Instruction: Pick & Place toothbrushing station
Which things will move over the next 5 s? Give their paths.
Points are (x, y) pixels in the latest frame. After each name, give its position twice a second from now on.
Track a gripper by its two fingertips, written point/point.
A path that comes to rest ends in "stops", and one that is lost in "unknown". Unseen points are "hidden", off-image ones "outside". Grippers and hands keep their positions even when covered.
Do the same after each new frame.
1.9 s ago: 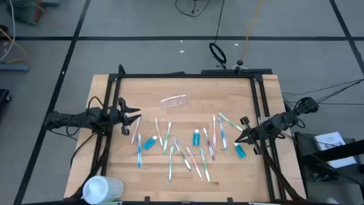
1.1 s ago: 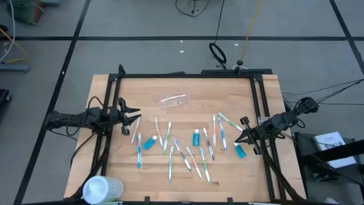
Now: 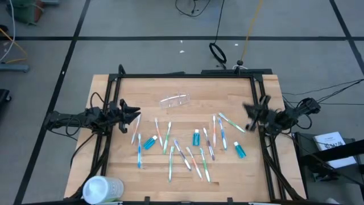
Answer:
pale orange toothbrush: (136, 130) (136, 130) (136, 130) (135, 130) (135, 129) (138, 125) (148, 109) (153, 96) (161, 88) (163, 87) (161, 90)
robot's left gripper: (141, 108)/(141, 112) (135, 97)/(136, 99) (135, 111)/(138, 112) (138, 114)/(142, 115) (137, 116)/(140, 117) (144, 112)/(144, 113) (160, 94)/(160, 94) (155, 84)/(155, 84) (167, 79)/(167, 80) (170, 80)/(171, 81) (162, 80)/(164, 81)
robot's right gripper: (242, 104)/(242, 104) (235, 97)/(235, 97) (228, 91)/(228, 91) (226, 93)/(226, 93) (228, 97)/(228, 97) (230, 98)/(230, 98) (230, 98)/(230, 98) (230, 97)/(230, 97) (231, 95)/(231, 95) stops

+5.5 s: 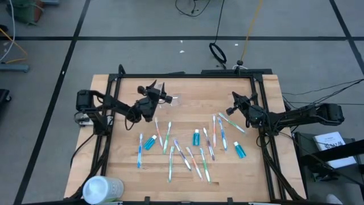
small blue mouthwash bottle: (150, 142) (150, 142) (150, 142) (150, 142) (150, 142) (150, 142) (152, 143) hidden hidden (158, 145) (157, 144)
robot's left gripper: (157, 80)/(164, 83) (142, 82)/(150, 85) (146, 98)/(154, 103) (171, 128)/(174, 137) (163, 143)/(166, 149) (159, 135)/(162, 141) (141, 133)/(142, 140) (147, 131)/(143, 138) (148, 132)/(144, 139) (151, 128)/(151, 136) (154, 135)/(160, 140)

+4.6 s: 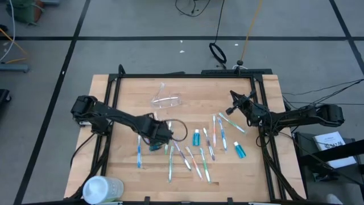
small blue mouthwash bottle: (158, 145) (157, 144) (156, 144) hidden hidden hidden hidden hidden (166, 93) (165, 93) (163, 94)
robot's left gripper: (154, 128)/(156, 136) (154, 135)/(160, 140) (155, 138)/(160, 143) (159, 139)/(161, 141) (164, 108)/(167, 110) (172, 83)/(176, 85) (170, 87)/(174, 87) (167, 86)/(171, 86) (163, 87)/(167, 87) stops

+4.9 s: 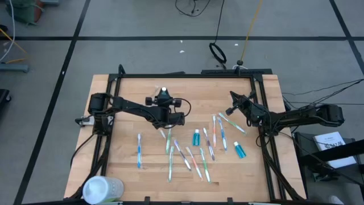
robot's left gripper: (162, 88)/(166, 89) (161, 89)/(165, 90) (159, 90)/(163, 90) (159, 92)/(163, 92) (159, 93)/(163, 93) (158, 93)/(164, 94) (158, 94)/(164, 95) (157, 92)/(164, 94) (160, 98)/(165, 102) (157, 98)/(163, 102) (152, 110)/(157, 114)

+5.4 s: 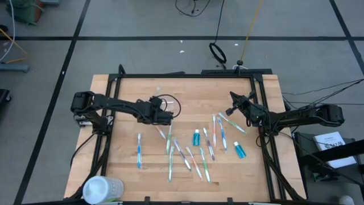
robot's left gripper: (152, 106)/(156, 109) (154, 108)/(154, 108) (154, 108)/(154, 108) (154, 108)/(154, 108) (155, 107)/(155, 107) (155, 103)/(155, 103) (158, 102)/(158, 102) (157, 100)/(157, 100) (154, 97)/(155, 98) (150, 89)/(150, 89) (148, 85)/(148, 85)
robot's right gripper: (230, 93)/(230, 93) (230, 93)/(230, 93) (230, 93)/(230, 93) (230, 93)/(230, 93) (230, 93)/(230, 93) (230, 93)/(230, 93) (230, 93)/(230, 93) (229, 93)/(229, 93) (220, 101)/(222, 99) (208, 110)/(209, 106) (215, 122)/(218, 118)

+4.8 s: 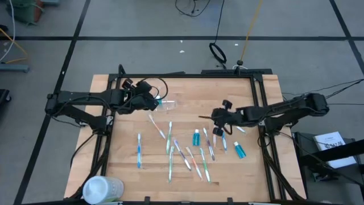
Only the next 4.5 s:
blue and white toothbrush: (223, 136) (223, 136) (222, 135) (220, 128) (210, 108) (199, 95) (187, 93) (176, 91) (172, 92) (172, 94)
small blue mouthwash bottle: (239, 150) (239, 150) (239, 150) (246, 150) stops
robot's left gripper: (149, 86)/(149, 87) (147, 83)/(147, 83) (145, 81)/(145, 81) (145, 80)/(145, 81) (146, 80)/(146, 80) (147, 79)/(148, 79) (148, 79)/(149, 79) (149, 80)/(150, 80) (152, 85)/(153, 85) (153, 86)/(153, 86)
robot's right gripper: (212, 118)/(213, 115) (219, 128)/(222, 124) (220, 128)/(221, 126) (218, 128)/(218, 128) (207, 97)/(207, 97) (193, 83)/(193, 83) (173, 80)/(173, 80) (170, 86)/(170, 86) (171, 89)/(171, 89) (171, 90)/(172, 89)

